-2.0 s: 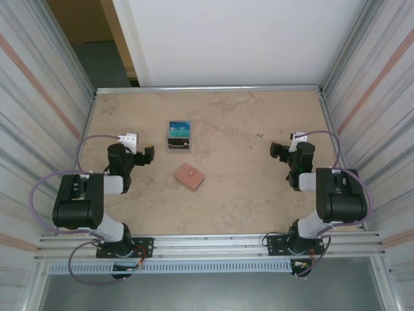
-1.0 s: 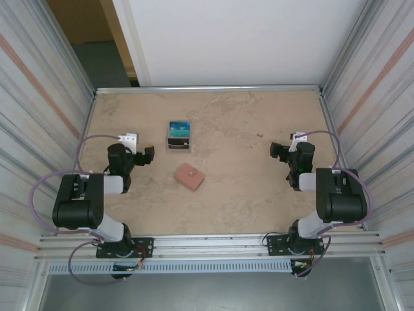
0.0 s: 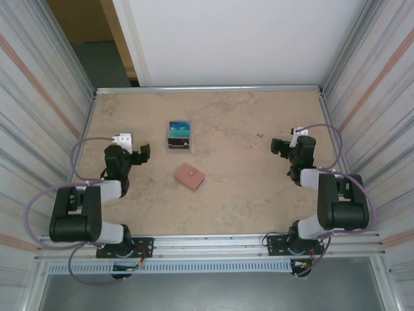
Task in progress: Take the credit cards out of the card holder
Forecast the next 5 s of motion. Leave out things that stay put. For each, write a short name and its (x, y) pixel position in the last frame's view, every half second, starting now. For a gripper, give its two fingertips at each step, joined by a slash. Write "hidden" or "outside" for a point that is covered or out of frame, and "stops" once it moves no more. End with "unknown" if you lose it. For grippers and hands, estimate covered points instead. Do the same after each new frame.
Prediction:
pink card holder: (190, 176) (190, 176) (190, 176) (191, 176) (195, 175) (199, 174) (200, 173) (201, 172) stops
robot's left gripper: (122, 143)/(144, 142) (113, 146)/(135, 139) (151, 172)/(169, 163) (172, 179)/(186, 172) (183, 179)/(195, 174) (189, 171)/(205, 168) (188, 179)/(207, 178) (191, 176)/(212, 176) (193, 172)/(214, 175) (193, 174)/(211, 178) (193, 174)/(208, 177)
robot's right gripper: (278, 138)/(300, 141) (280, 131)/(302, 135) (272, 134)/(295, 137) (265, 139)/(288, 145) (267, 142)/(290, 148) (268, 143)/(291, 149) (268, 143)/(291, 149) (268, 143)/(291, 149) (267, 144)/(290, 150) (265, 144)/(288, 150) (255, 144)/(275, 151)

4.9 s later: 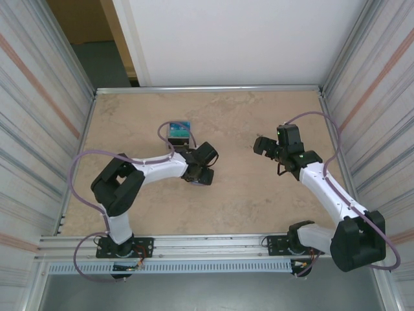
pink card holder: (201, 172) (202, 162) (204, 161) (206, 160) (208, 160) (211, 161) (213, 163) (212, 165) (210, 167) (203, 163) (197, 157)
robot's left gripper: (194, 174)/(209, 178) (195, 165)/(209, 168) (200, 163)/(213, 166) (200, 162)/(217, 166) (182, 157)/(201, 161) (179, 161)/(192, 166) (191, 166)/(198, 176) (205, 170)/(210, 182) (207, 172)/(209, 179) (206, 174)/(207, 176) (196, 164)/(197, 166)
robot's right gripper: (260, 143)/(281, 150) (225, 150)/(240, 159) (208, 149)/(217, 154) (208, 152)/(209, 153) (212, 150)/(213, 151) (214, 150)/(216, 150) (217, 151)/(218, 151) (212, 158)/(212, 157) (210, 160)/(210, 158) (209, 160)/(212, 155) (210, 150)/(219, 147)

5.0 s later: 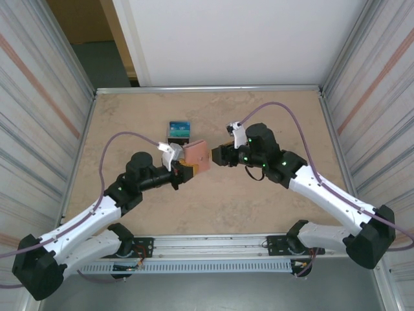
pink card holder: (197, 157) (190, 152) (189, 150) (188, 150) (188, 150) (188, 150) (188, 151) (189, 151) (191, 153) (188, 151) (186, 150)
robot's left gripper: (196, 164)/(198, 166) (189, 158)/(192, 160) (188, 157)/(190, 159) (189, 158)/(191, 159) (189, 158)/(191, 159) (189, 158)/(191, 159) (189, 159)/(191, 160) (189, 159)/(191, 160) (190, 159)/(192, 160) (190, 160)/(192, 162) (186, 158)/(187, 160)
robot's right gripper: (211, 150)/(219, 146) (198, 151)/(206, 148) (193, 150)/(201, 147) (189, 150)/(197, 146) (189, 150)/(198, 147) (192, 150)/(199, 148) (194, 150)/(196, 149) (203, 147)/(205, 147) (213, 145)/(227, 142) (216, 147)/(233, 141) (214, 148)/(230, 140)

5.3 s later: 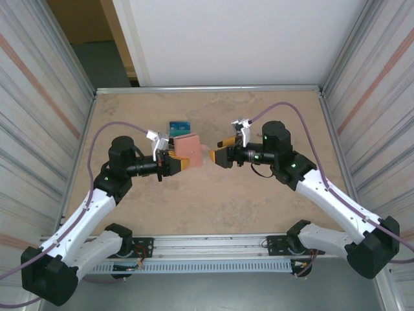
pink card holder: (188, 151) (191, 156) (194, 160) (198, 158) (202, 155) (206, 154) stops
robot's left gripper: (187, 159)/(188, 160) (192, 165)/(192, 167) (193, 168)/(193, 171) (195, 168)/(195, 170) (194, 152)/(199, 165) (190, 147)/(199, 158) (195, 157)/(207, 167) (197, 160)/(211, 170) (197, 159)/(206, 164) (197, 160)/(197, 160) (197, 163)/(198, 163)
robot's right gripper: (210, 151)/(218, 143) (206, 154)/(209, 149) (206, 161)/(207, 157) (203, 161)/(203, 160) (209, 156)/(210, 156) (215, 156)/(215, 155) (216, 155)/(217, 154) (214, 153)/(215, 153) (215, 154)/(216, 153) (217, 152)/(218, 151) (213, 153)/(223, 149)

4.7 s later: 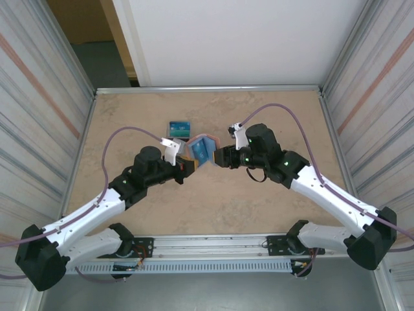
pink card holder: (202, 151) (205, 152) (201, 151) (201, 154) (203, 163) (211, 176) (211, 179) (206, 180) stops
robot's left gripper: (196, 161)/(197, 161) (197, 163)/(198, 164) (191, 164)/(192, 165) (191, 167)/(192, 167) (193, 174)/(193, 174) (204, 183)/(205, 183) (206, 187)/(207, 187) (199, 186)/(200, 186) (190, 186)/(198, 184) (180, 183)/(194, 180) (168, 171)/(184, 168)
robot's right gripper: (213, 152)/(220, 151) (215, 151)/(226, 148) (234, 148)/(246, 148) (257, 148)/(271, 151) (257, 145)/(279, 150) (254, 144)/(274, 147) (249, 145)/(269, 148) (243, 147)/(261, 150) (237, 153)/(253, 155) (235, 152)/(252, 155) (231, 153)/(244, 156)

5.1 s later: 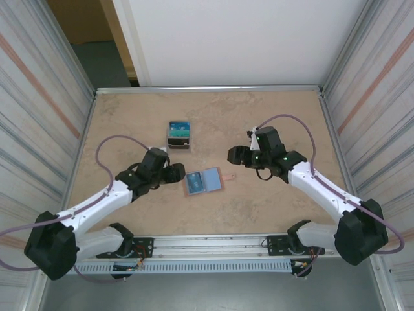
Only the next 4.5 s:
robot's left gripper: (168, 171)/(183, 169) (177, 185)/(187, 185) (181, 183)/(187, 183) (183, 183)/(189, 183) stops
robot's right gripper: (229, 154)/(241, 157) (211, 170)/(217, 170) (203, 176)/(208, 177) (202, 179)/(205, 180) (200, 181)/(203, 181) (202, 178)/(205, 179) (201, 176)/(203, 177) stops

